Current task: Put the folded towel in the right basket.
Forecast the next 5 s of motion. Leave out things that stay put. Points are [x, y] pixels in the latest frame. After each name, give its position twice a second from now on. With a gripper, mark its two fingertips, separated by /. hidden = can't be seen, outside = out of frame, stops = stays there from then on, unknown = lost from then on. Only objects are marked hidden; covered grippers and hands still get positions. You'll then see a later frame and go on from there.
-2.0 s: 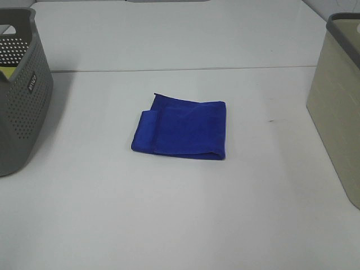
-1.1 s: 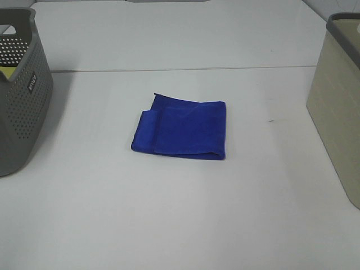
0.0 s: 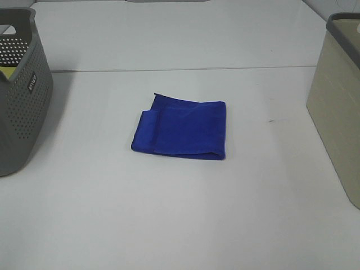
folded blue towel: [182, 128] [182, 128] [182, 128] [182, 128] [182, 128] [182, 128] [182, 128] [182, 128] [182, 128] [177, 129] [159, 130]
black robot gripper: outside outside outside outside outside outside [168, 36]/[194, 60] [186, 98]/[213, 116] [205, 114]/[231, 132] [196, 124]/[219, 140] [176, 138]/[191, 149]

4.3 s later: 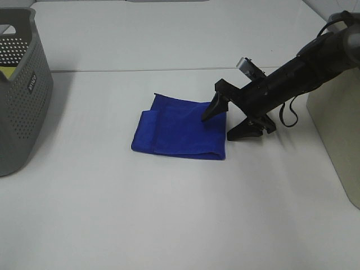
folded blue towel: [182, 128] [165, 130] [148, 131] [135, 128] [176, 76] [319, 18] [358, 27] hidden hidden hidden hidden
black robot gripper: [202, 119]/[228, 137] [183, 133]/[200, 146] [163, 148]/[173, 155] [154, 139]/[157, 142] [165, 30]/[168, 35] outside outside outside outside outside outside

